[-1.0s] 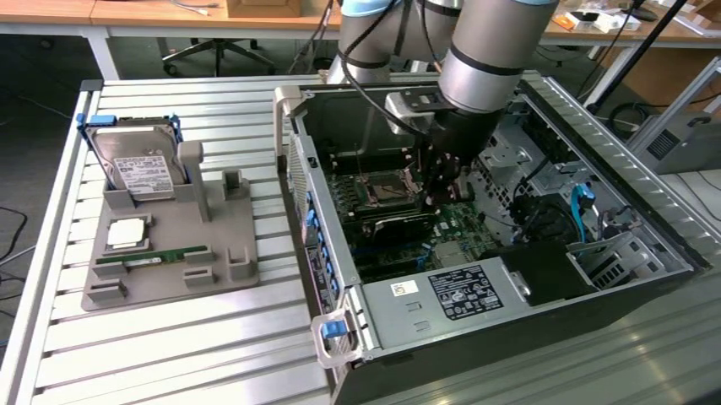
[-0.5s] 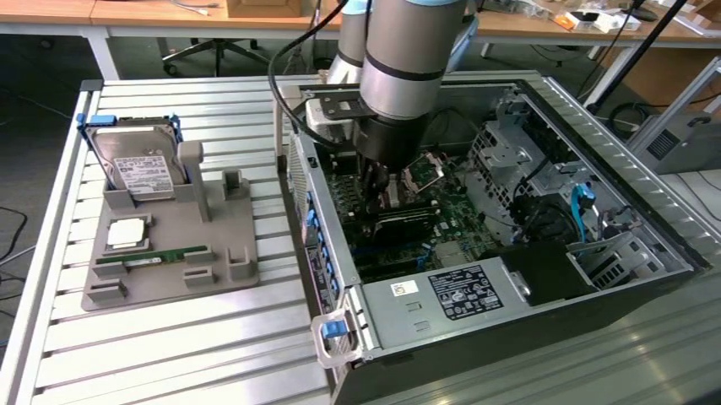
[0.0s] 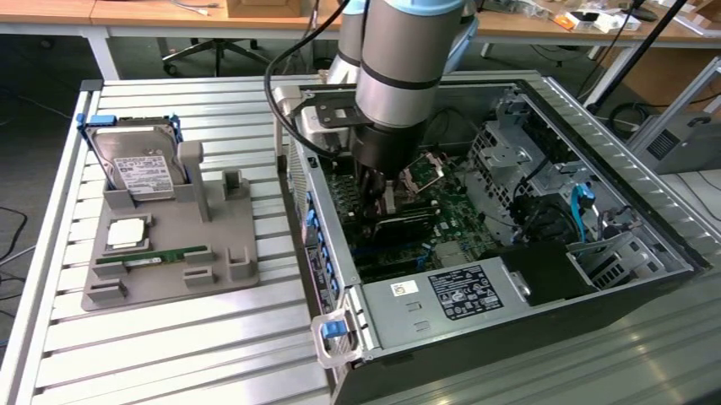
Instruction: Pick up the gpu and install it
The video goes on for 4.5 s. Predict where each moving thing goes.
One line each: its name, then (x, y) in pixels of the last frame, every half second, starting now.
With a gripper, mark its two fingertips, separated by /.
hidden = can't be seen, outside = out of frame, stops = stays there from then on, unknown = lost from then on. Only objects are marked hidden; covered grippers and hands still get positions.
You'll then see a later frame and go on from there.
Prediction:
gripper: (365, 218)/(365, 218) (365, 222)/(365, 222) (365, 223)/(365, 223) (368, 223)/(368, 223) (369, 223)/(369, 223) (370, 221)/(370, 222) (378, 214)/(378, 214) (394, 211)/(394, 212) (411, 207)/(411, 207) (424, 203)/(425, 203)

